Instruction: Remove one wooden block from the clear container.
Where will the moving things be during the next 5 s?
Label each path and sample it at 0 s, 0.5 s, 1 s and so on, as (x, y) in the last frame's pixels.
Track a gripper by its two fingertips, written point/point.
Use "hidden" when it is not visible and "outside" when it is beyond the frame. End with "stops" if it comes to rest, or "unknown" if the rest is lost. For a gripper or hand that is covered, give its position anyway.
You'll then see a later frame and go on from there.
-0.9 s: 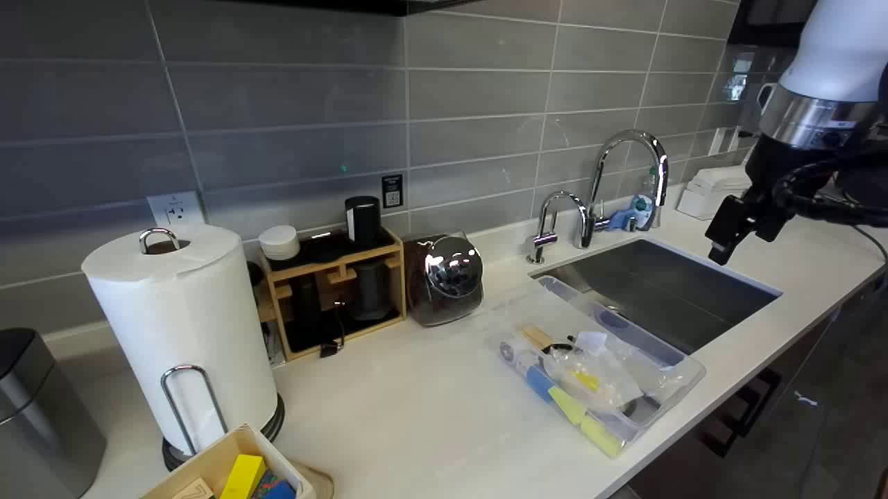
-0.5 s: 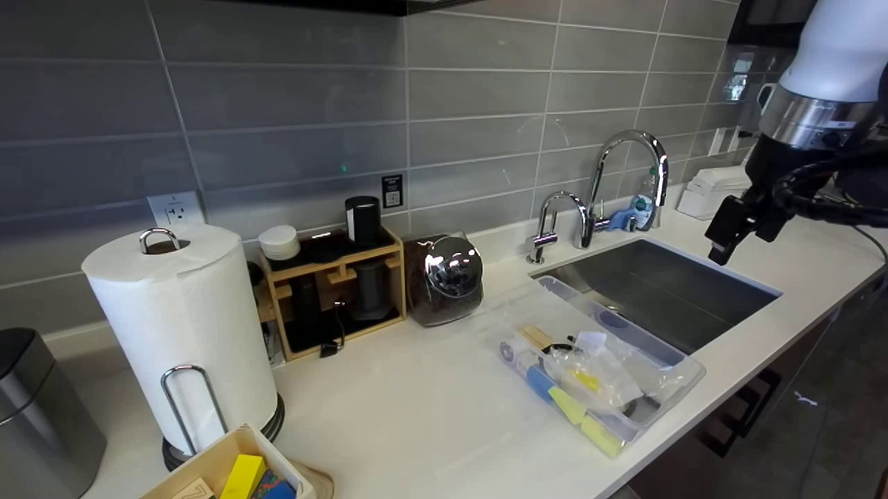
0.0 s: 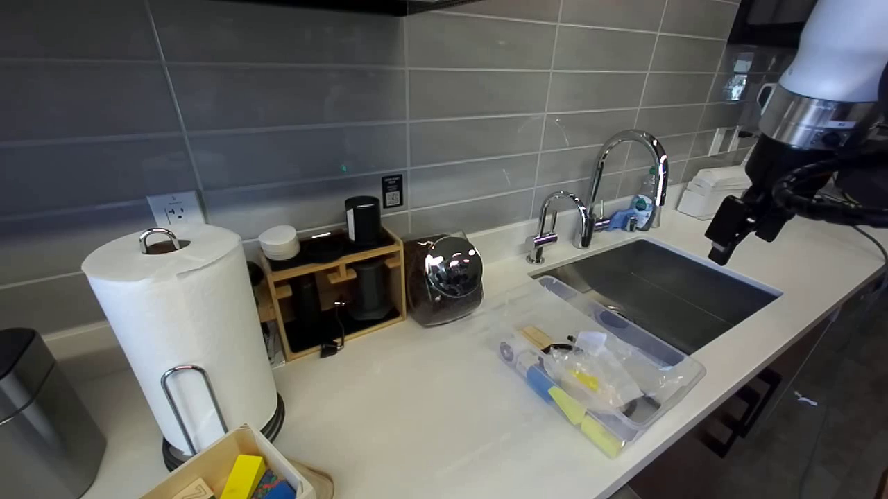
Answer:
gripper: (762, 238)/(719, 260) (760, 237)/(717, 260) (661, 237)/(634, 263) (594, 264)/(570, 285) (580, 291)/(551, 308) (577, 286)/(546, 300) (564, 294)/(530, 307) (557, 309)/(526, 321) (544, 318)/(521, 327) (540, 321)/(513, 333) (542, 324)/(515, 338)

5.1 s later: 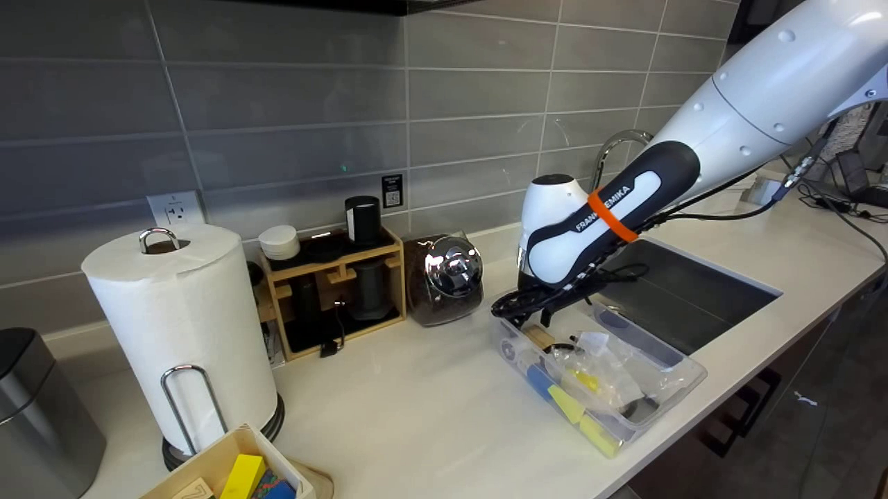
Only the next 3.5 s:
wooden block: (538, 340) (537, 332) (533, 316) (513, 303) (472, 342) (443, 381) (433, 396) (426, 406)
gripper: (544, 325)/(516, 339) (541, 325)/(520, 337) (539, 300)/(517, 310) (514, 287)/(493, 299) (464, 324)/(451, 347) (426, 371)/(422, 401) (412, 382)/(412, 417) (428, 319)/(420, 350)

